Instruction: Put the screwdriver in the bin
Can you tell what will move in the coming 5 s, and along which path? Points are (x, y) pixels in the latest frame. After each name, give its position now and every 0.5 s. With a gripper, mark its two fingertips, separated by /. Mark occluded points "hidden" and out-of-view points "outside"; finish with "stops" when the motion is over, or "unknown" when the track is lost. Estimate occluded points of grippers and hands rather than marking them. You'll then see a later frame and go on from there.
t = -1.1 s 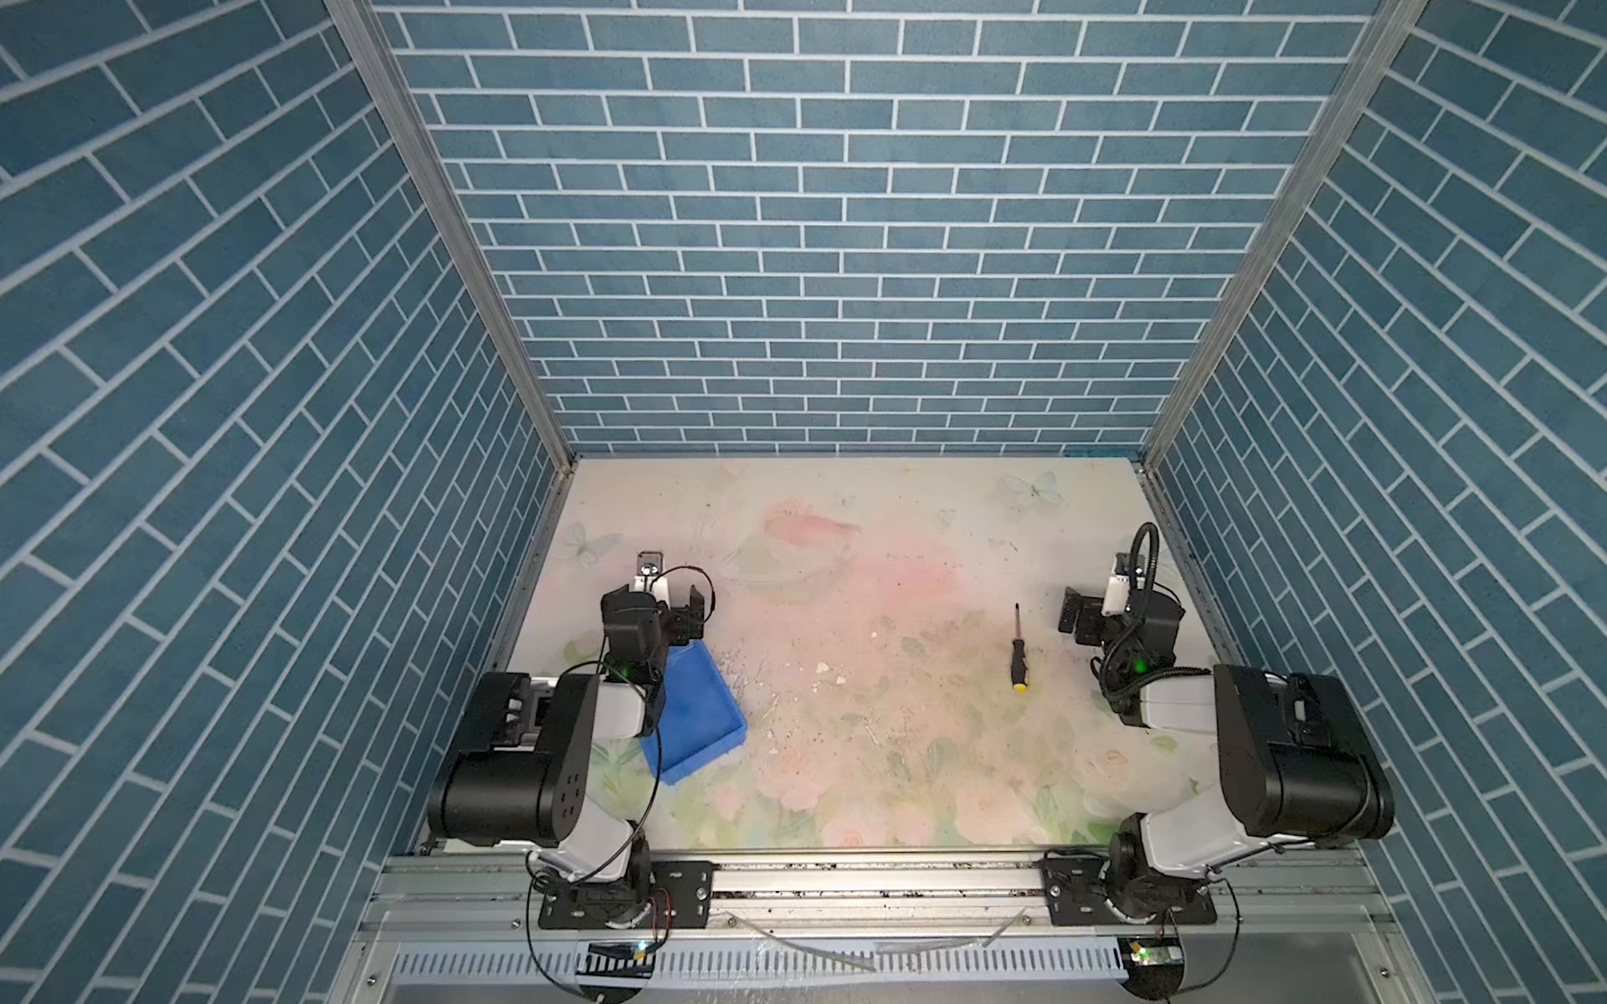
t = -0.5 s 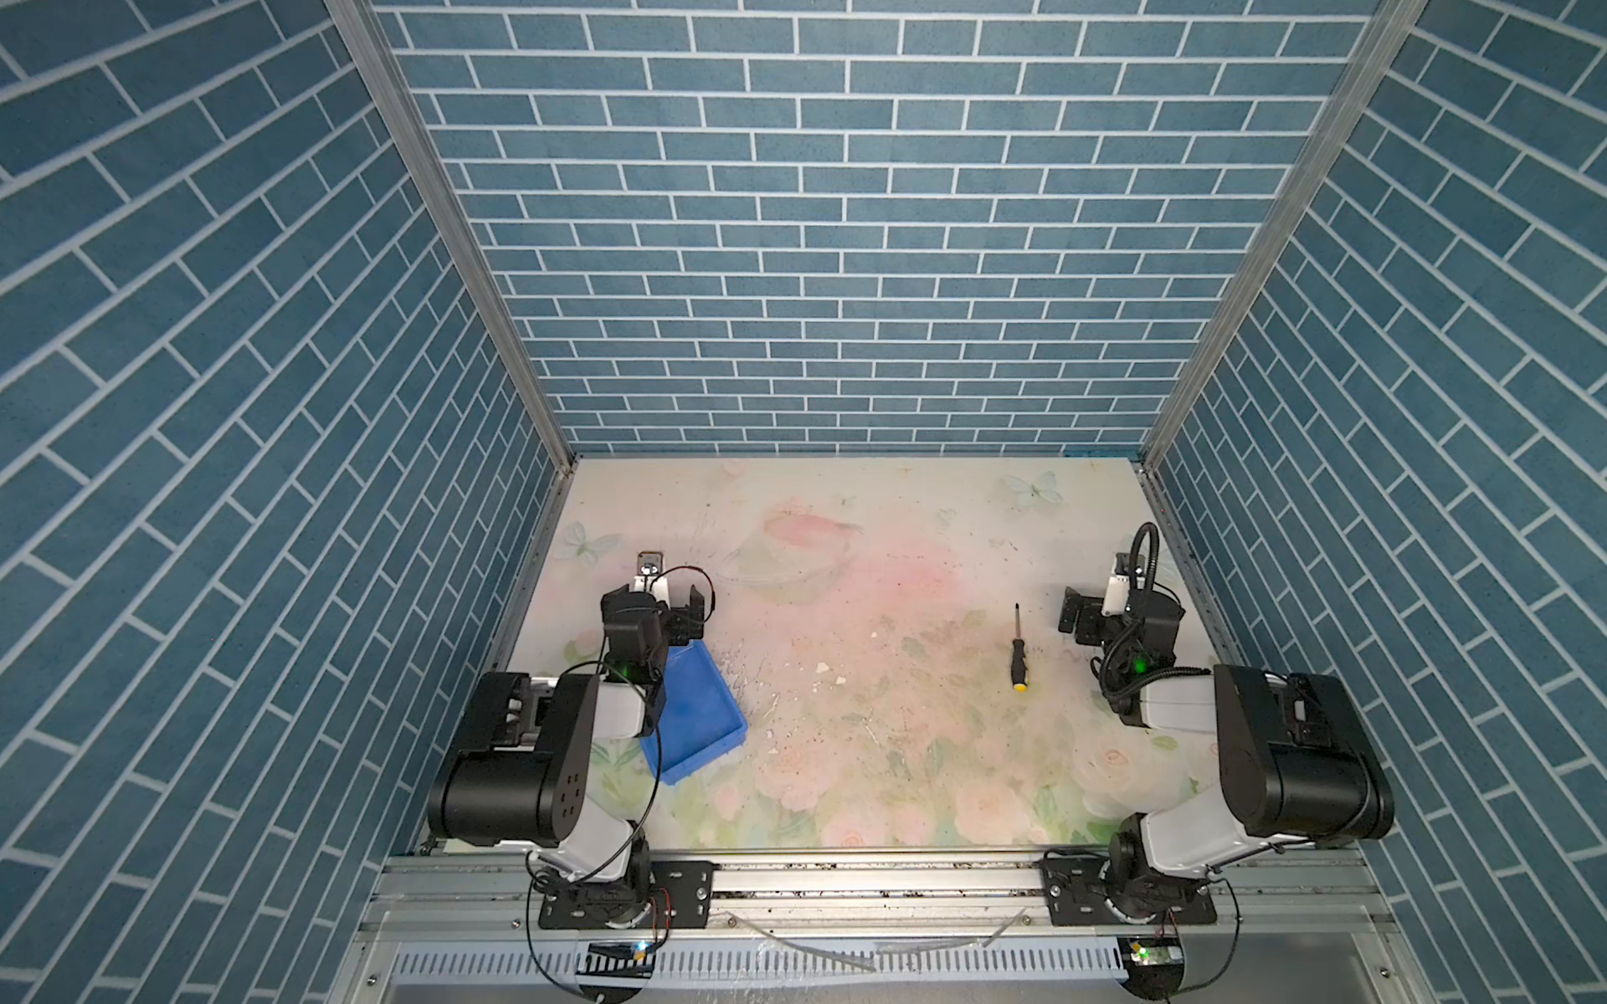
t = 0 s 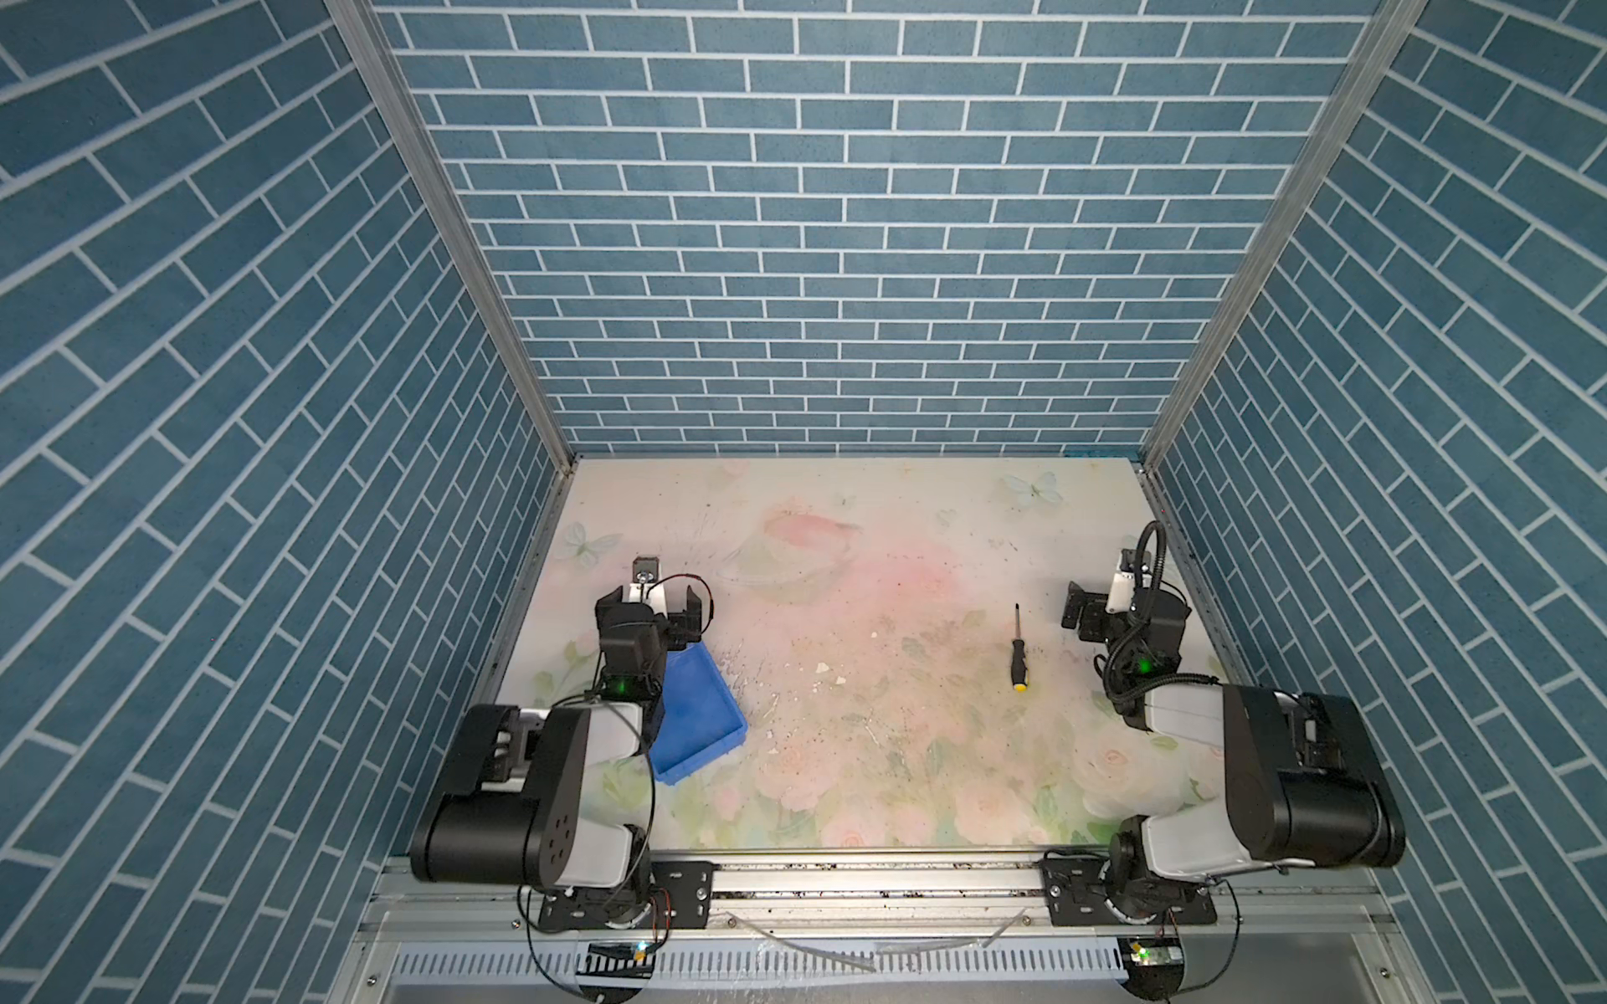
black and yellow screwdriver: (1017, 650) (1017, 650) (1017, 650) (1017, 650) (1017, 650) (1014, 650) (1015, 640) (1010, 605) (978, 586) (954, 592) (947, 594)
left gripper: (613, 590)/(693, 587) (666, 541)/(741, 561) (843, 589)/(899, 646) (922, 645)/(967, 715) (923, 643)/(966, 714) (916, 647)/(959, 717) (913, 639)/(959, 704) (915, 611)/(964, 652) (941, 604)/(980, 625) (942, 604)/(972, 614) (944, 609)/(962, 614)
right gripper: (1070, 585)/(1142, 587) (1075, 573)/(1148, 580) (1027, 596)/(1093, 601) (1009, 619)/(1050, 626) (1005, 628)/(1035, 633) (1009, 629)/(1024, 632) (1010, 616)/(1025, 619) (1005, 577)/(1019, 580) (973, 558)/(982, 563) (948, 560)/(954, 568) (940, 567)/(954, 565)

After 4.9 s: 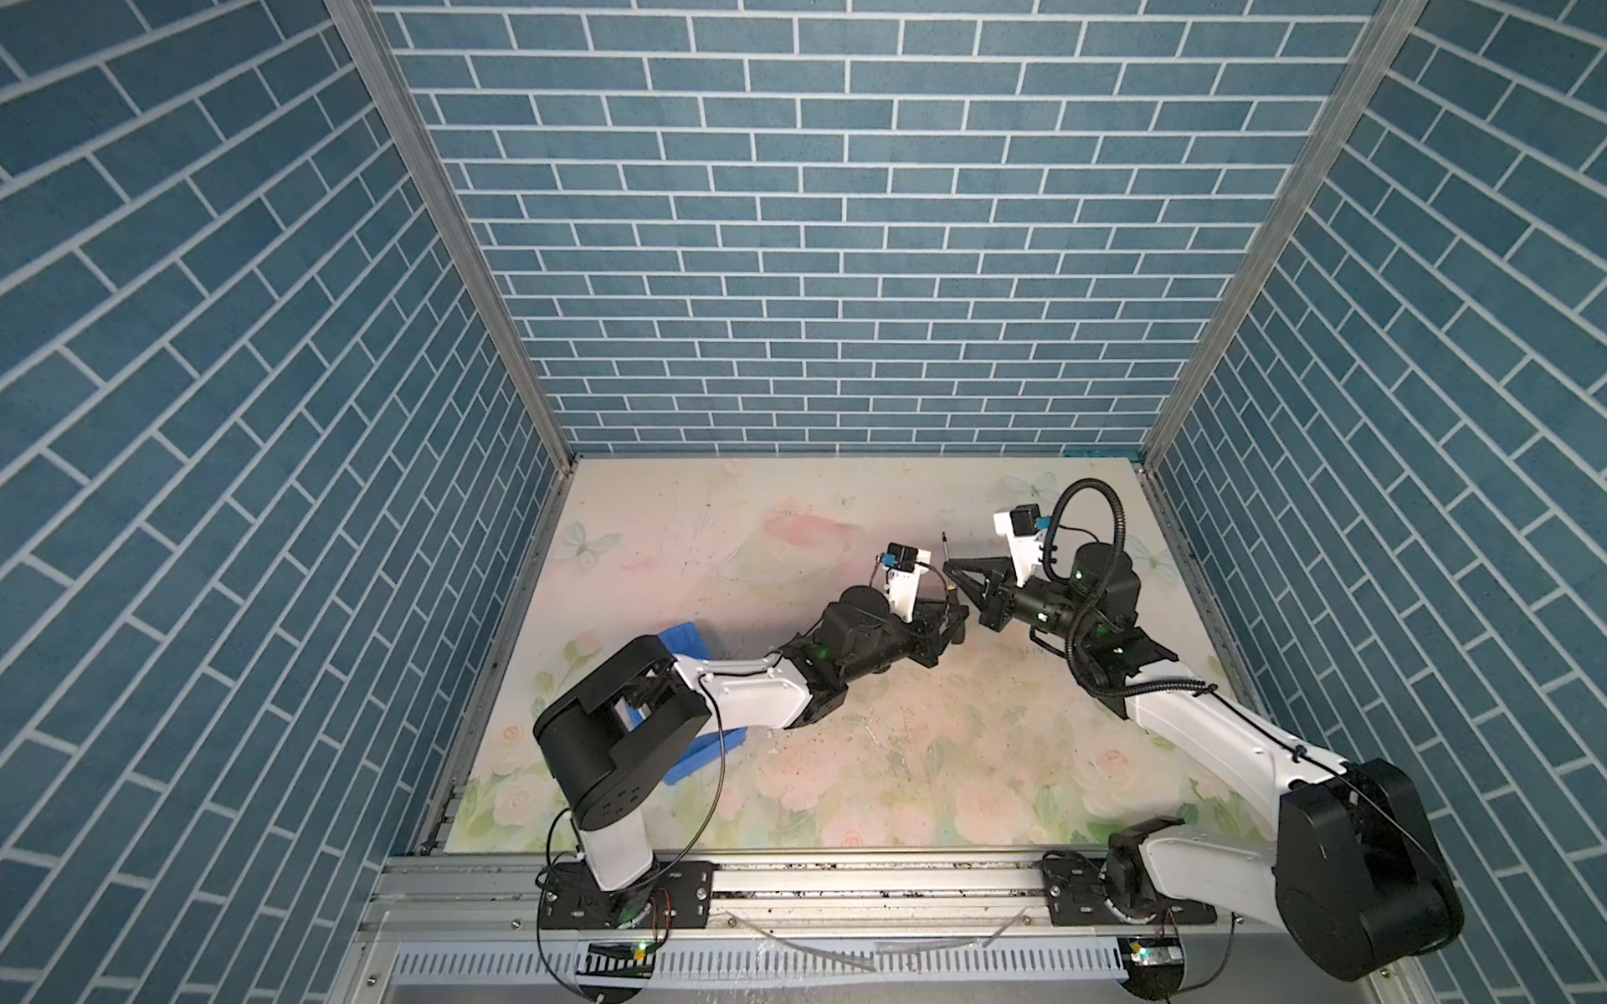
black and yellow screwdriver: (952, 592) (935, 599) (843, 610) (745, 648) (683, 698) (692, 711) (709, 701) (711, 700) (711, 700) (709, 702) (699, 708)
left gripper: (949, 607)/(967, 612) (930, 614)/(948, 620) (838, 625)/(857, 627) (739, 665)/(759, 662) (676, 713)/(696, 708) (687, 724)/(707, 717) (674, 714)/(729, 690) (666, 617)/(735, 620) (640, 575)/(719, 580) (620, 586)/(699, 585) (613, 590)/(691, 587)
right gripper: (944, 562)/(952, 570) (930, 581)/(961, 553) (890, 612)/(919, 564) (840, 644)/(860, 584) (800, 671)/(809, 603) (798, 681)/(807, 613) (801, 667)/(822, 610) (883, 588)/(929, 570) (1037, 582)/(1105, 586) (1069, 600)/(1137, 607) (1076, 596)/(1146, 603)

